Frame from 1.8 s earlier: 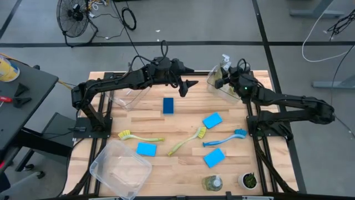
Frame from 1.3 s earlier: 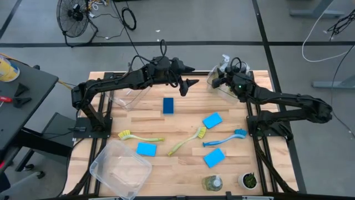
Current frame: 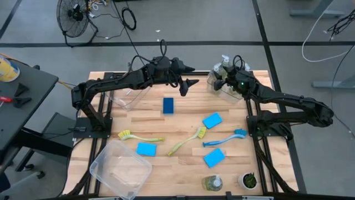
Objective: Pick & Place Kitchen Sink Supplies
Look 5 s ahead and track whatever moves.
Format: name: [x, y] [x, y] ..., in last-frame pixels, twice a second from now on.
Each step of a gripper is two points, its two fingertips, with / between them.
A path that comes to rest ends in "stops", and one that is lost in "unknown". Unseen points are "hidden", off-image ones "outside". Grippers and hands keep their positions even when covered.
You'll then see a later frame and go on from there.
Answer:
robot's left gripper: [195, 70]/[199, 80] [194, 68]/[198, 79] [195, 71]/[198, 82] [195, 73]/[199, 84] [196, 72]/[200, 83] [197, 69]/[201, 75] [199, 71]/[199, 71] stops
robot's right gripper: [214, 72]/[223, 67] [218, 78]/[225, 71] [216, 102]/[217, 92] [219, 119]/[218, 109] [223, 89]/[230, 82] [226, 85]/[230, 82] [227, 83]/[227, 83] [221, 76]/[222, 76] [221, 63]/[221, 63] [215, 62]/[215, 62] [216, 64]/[216, 64]

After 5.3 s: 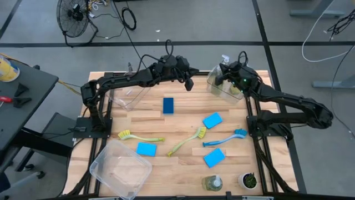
robot's left gripper: [198, 71]/[199, 71] [198, 71]/[199, 71] [198, 71]/[199, 71] [198, 71]/[199, 71] [199, 71]/[199, 71] [200, 83]/[200, 84] [201, 106]/[201, 107] [195, 110]/[194, 111] [183, 114]/[183, 115] [179, 116]/[179, 117] [179, 117]/[179, 117]
robot's right gripper: [220, 64]/[220, 64] [222, 63]/[222, 63] [222, 67]/[222, 67] [227, 66]/[227, 66] [222, 70]/[222, 70] [220, 90]/[220, 90] [219, 112]/[219, 112] [222, 135]/[222, 135] [219, 152]/[218, 151] [221, 159]/[215, 151] [221, 167]/[214, 157]

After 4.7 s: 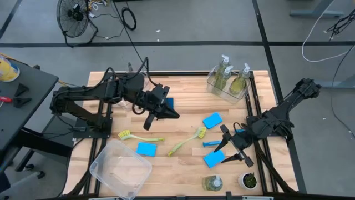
robot's right gripper: [221, 162]/[214, 152] [224, 171]/[217, 161] [231, 176]/[224, 166] [226, 178]/[220, 169] [222, 183]/[214, 171] [220, 191]/[209, 176] [218, 195]/[207, 179] [216, 193]/[206, 177] [215, 191]/[205, 176] [215, 196]/[205, 182] [211, 196]/[204, 184]

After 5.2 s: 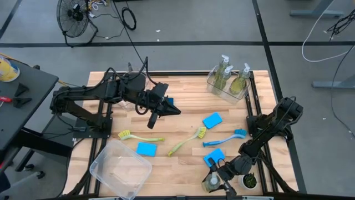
green soap pump bottle: [211, 182] [210, 173] [216, 152] [223, 128] [231, 106] [243, 94] [250, 86] [248, 85] [247, 83] [244, 80] [242, 78]
robot's right gripper: [210, 193]/[204, 184] [206, 185]/[201, 175] [206, 154]/[205, 145] [216, 125]/[218, 117] [223, 102]/[228, 96] [237, 85]/[244, 80] [244, 79]/[252, 75] [243, 78]/[251, 76] [241, 78]/[248, 75] [237, 74]/[245, 71] [237, 71]/[245, 67]

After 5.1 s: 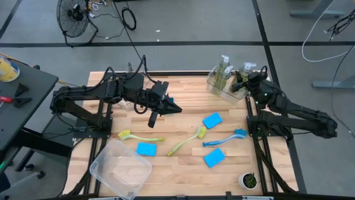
green soap pump bottle: [241, 77] [238, 81] [237, 83] [235, 86] [236, 87] [237, 88] stops
robot's left gripper: [182, 110]/[181, 111] [182, 110]/[182, 111] [182, 109]/[182, 110] [182, 109]/[182, 110] [182, 109]/[182, 109] [183, 91]/[183, 95] [178, 84]/[179, 91] [175, 86]/[176, 92] [172, 89]/[173, 96] [169, 94]/[170, 101] [165, 103]/[166, 110]
robot's right gripper: [236, 70]/[244, 68] [232, 72]/[239, 69] [231, 74]/[238, 72] [230, 75]/[240, 72] [226, 75]/[237, 70] [231, 68]/[242, 62] [223, 82]/[230, 70] [215, 96]/[219, 83] [216, 113]/[216, 101] [217, 120]/[215, 108] [216, 125]/[213, 113]

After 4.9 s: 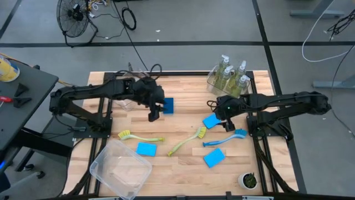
robot's left gripper: [166, 104]/[167, 110] [159, 104]/[160, 110] [160, 100]/[162, 106] [161, 98]/[163, 105] [162, 98]/[163, 104] [161, 97]/[163, 104] [161, 96]/[163, 103] [160, 94]/[163, 100] stops
robot's right gripper: [216, 124]/[213, 112] [216, 126]/[212, 115] [214, 124]/[212, 113] [218, 126]/[215, 115] [217, 128]/[212, 117] [217, 128]/[214, 119] [216, 128]/[214, 120] [216, 127]/[214, 119] [215, 124]/[213, 116] stops

